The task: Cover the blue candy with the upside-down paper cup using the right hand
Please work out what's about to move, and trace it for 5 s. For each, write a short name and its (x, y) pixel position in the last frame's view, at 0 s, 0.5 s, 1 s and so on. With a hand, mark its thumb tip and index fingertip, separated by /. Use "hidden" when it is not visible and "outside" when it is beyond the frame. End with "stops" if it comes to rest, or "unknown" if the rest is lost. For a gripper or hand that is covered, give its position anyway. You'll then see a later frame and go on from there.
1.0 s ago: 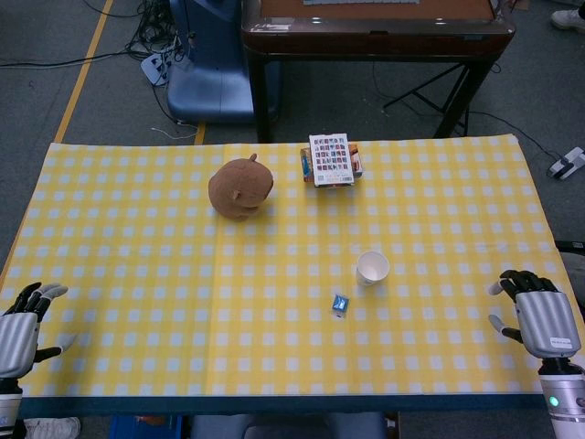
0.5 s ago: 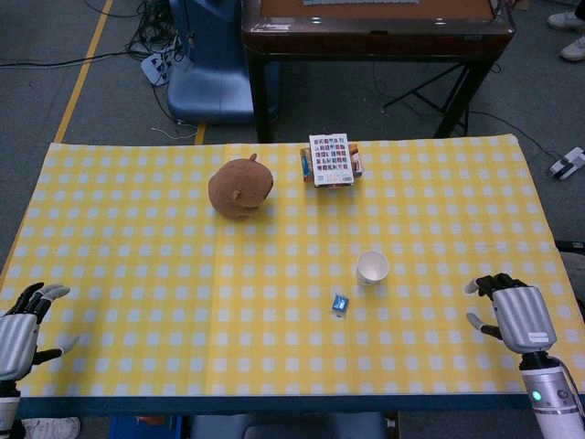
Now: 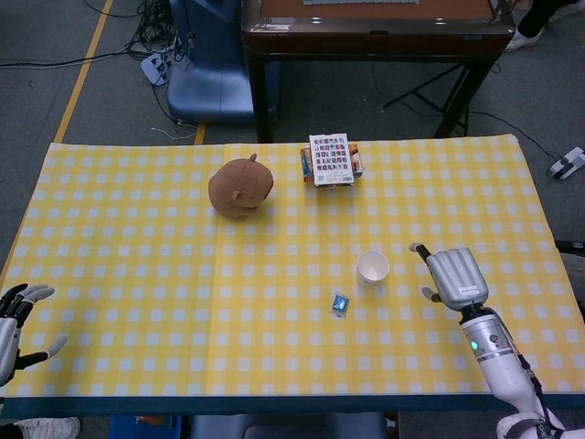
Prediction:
white paper cup: (372, 268) (372, 268) (372, 268) (373, 270) (376, 273) (388, 272) (405, 274) (410, 271) stops
right robot hand: (422, 289)/(410, 248) (385, 285)/(369, 239) (378, 286)/(363, 243) (374, 287)/(360, 257) (377, 287)/(372, 262) (390, 282)/(393, 256) (408, 287)/(406, 251) (410, 287)/(409, 246) (411, 286)/(405, 252) (403, 289)/(397, 256) (400, 290)/(393, 258)

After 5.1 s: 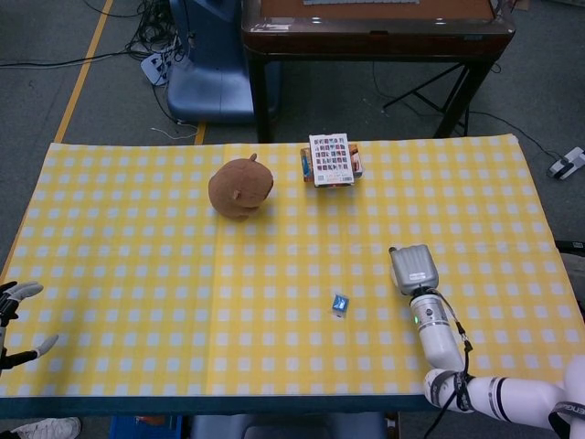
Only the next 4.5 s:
white paper cup: (409, 272) (404, 273) (371, 284) (356, 293) (346, 298) (338, 301) (335, 305) (339, 302) stops
left robot hand: (58, 336)/(43, 287) (57, 336)/(42, 287) (59, 336)/(45, 288) (58, 336)/(43, 287) (57, 336)/(42, 287) (55, 336)/(39, 287) (51, 336)/(35, 287) (54, 336)/(37, 287) (59, 337)/(46, 289) (74, 340)/(65, 294)
right robot hand: (399, 290)/(392, 258) (393, 289)/(388, 262) (367, 296)/(364, 269) (355, 306)/(354, 276) (348, 310)/(349, 281) (338, 311)/(340, 284) (335, 315)/(335, 288) (345, 317)/(339, 274) (379, 317)/(373, 279) (451, 316)/(447, 284)

